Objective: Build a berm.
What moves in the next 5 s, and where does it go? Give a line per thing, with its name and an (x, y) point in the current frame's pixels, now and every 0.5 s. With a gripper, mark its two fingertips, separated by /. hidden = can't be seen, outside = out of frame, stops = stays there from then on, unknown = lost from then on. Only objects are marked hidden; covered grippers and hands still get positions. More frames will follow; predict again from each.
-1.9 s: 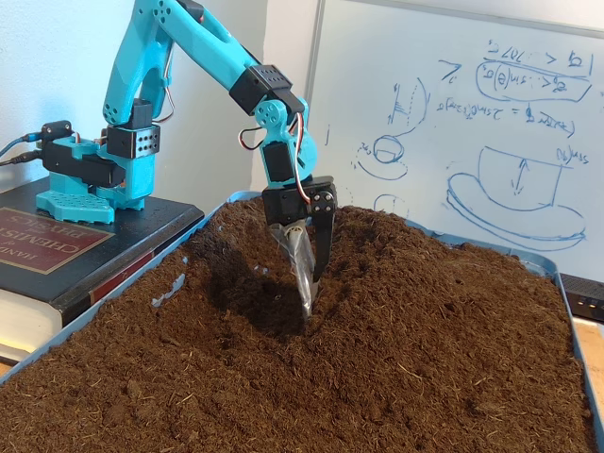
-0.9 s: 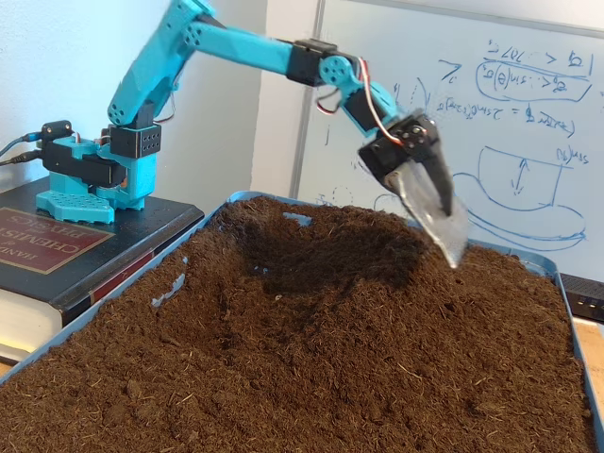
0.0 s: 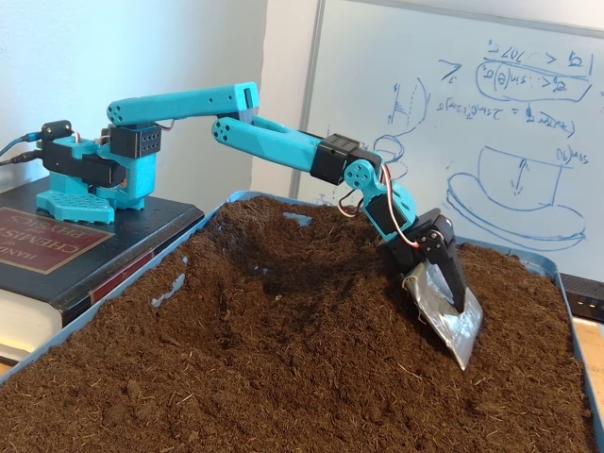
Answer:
silver taped scraper blade: (445, 310) (430, 306) (418, 293) (406, 280) (417, 260) (447, 250) (448, 267) (429, 268) (410, 262) (396, 256) (409, 248)
brown soil mound: (385, 291) (381, 290) (376, 289) (370, 288) (367, 287) (366, 287) (366, 287) (364, 286) (361, 284) (357, 283) (356, 282)
black robot gripper: (462, 312)/(450, 317) (444, 310)/(434, 314) (433, 298)/(422, 302) (421, 286)/(410, 290) (431, 263)/(421, 268) (460, 249)/(451, 255) (460, 267)/(450, 273) (441, 270)/(432, 275) (422, 266)/(413, 270) (411, 263)/(400, 266) (423, 252)/(412, 257)

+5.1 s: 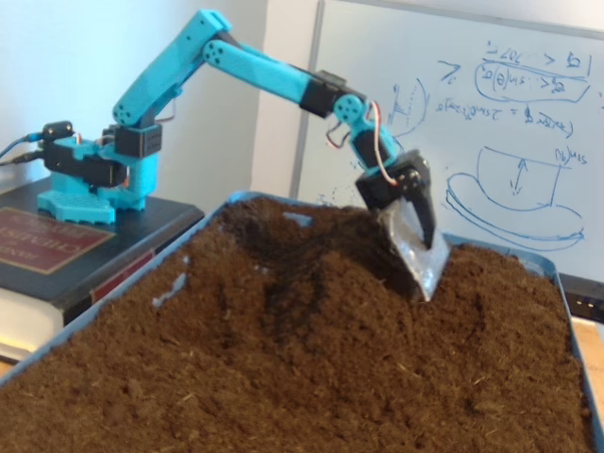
silver taped scraper blade: (415, 246) (452, 236) (432, 259) (426, 256) (403, 246) (391, 239) (392, 247) (412, 275) (418, 300) (410, 302) (386, 280)
brown soil mound: (356, 282) (356, 282) (356, 282) (355, 282) (353, 281) (351, 281) (350, 280) (350, 280) (350, 280) (348, 280) (342, 280)
black robot gripper: (428, 249)/(418, 255) (465, 235)/(455, 241) (444, 260)/(434, 264) (438, 259)/(429, 263) (415, 251)/(405, 256) (404, 248)/(394, 252) (405, 255)/(395, 259) (426, 280)/(415, 284) (433, 305)/(421, 309) (425, 310)/(414, 313) (398, 291)/(388, 292)

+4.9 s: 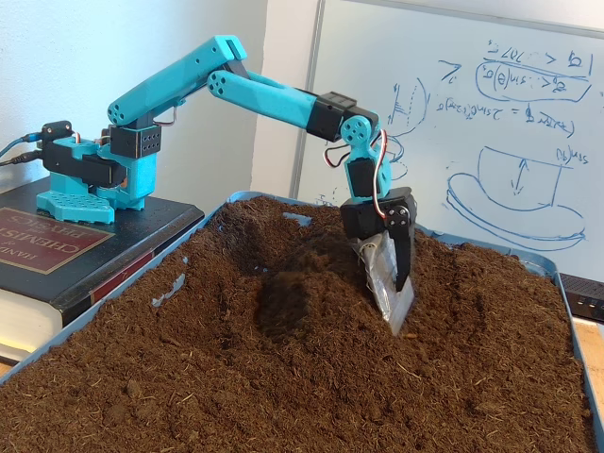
silver taped scraper blade: (386, 280) (384, 277) (411, 254) (413, 265) (409, 271) (394, 258) (391, 252) (395, 233) (403, 231) (408, 246) (409, 253)
black robot gripper: (398, 292)/(388, 293) (396, 289)/(386, 290) (422, 259)/(412, 262) (425, 269)/(415, 273) (421, 278)/(411, 280) (405, 266)/(396, 269) (402, 262)/(393, 264) (407, 239)/(398, 243) (415, 235)/(405, 240) (420, 251)/(411, 256) (421, 258)/(412, 262)

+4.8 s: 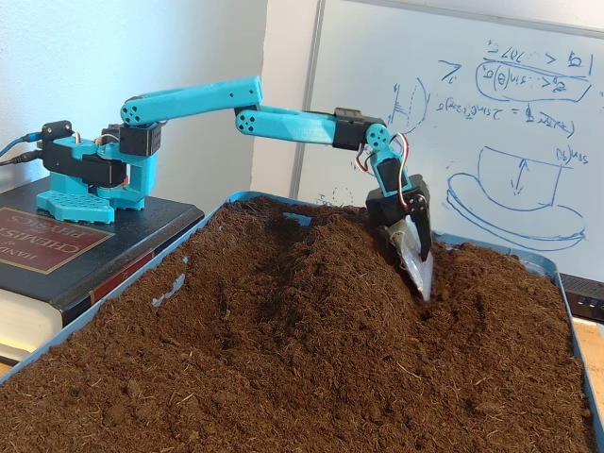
silver taped scraper blade: (412, 256) (406, 248) (401, 240) (408, 235) (433, 283) (415, 324) (392, 324) (378, 315) (383, 305) (410, 288) (437, 270)
black robot gripper: (424, 261)/(414, 265) (418, 253)/(409, 257) (412, 245)/(403, 249) (420, 239)/(410, 244) (448, 287)/(437, 292) (432, 329)/(420, 333) (407, 332)/(396, 335) (391, 325)/(381, 327) (397, 316)/(386, 317) (424, 296)/(413, 299) (451, 277)/(440, 280)

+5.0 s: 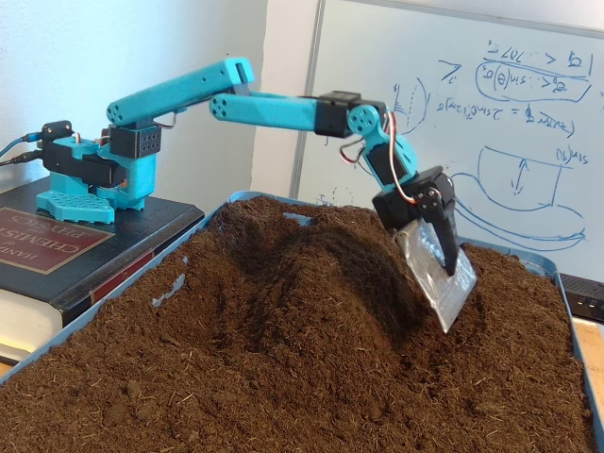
silver taped scraper blade: (437, 270) (407, 272) (386, 271) (382, 260) (365, 217) (327, 153) (259, 182) (232, 230) (237, 255) (249, 262) (253, 263)
black robot gripper: (451, 277)/(440, 280) (419, 280)/(409, 282) (395, 280)/(385, 280) (391, 268)/(381, 269) (373, 226)/(364, 227) (332, 167)/(323, 165) (266, 194)/(257, 192) (239, 240)/(230, 238) (246, 265)/(235, 263) (260, 273)/(248, 270) (264, 275)/(252, 273)

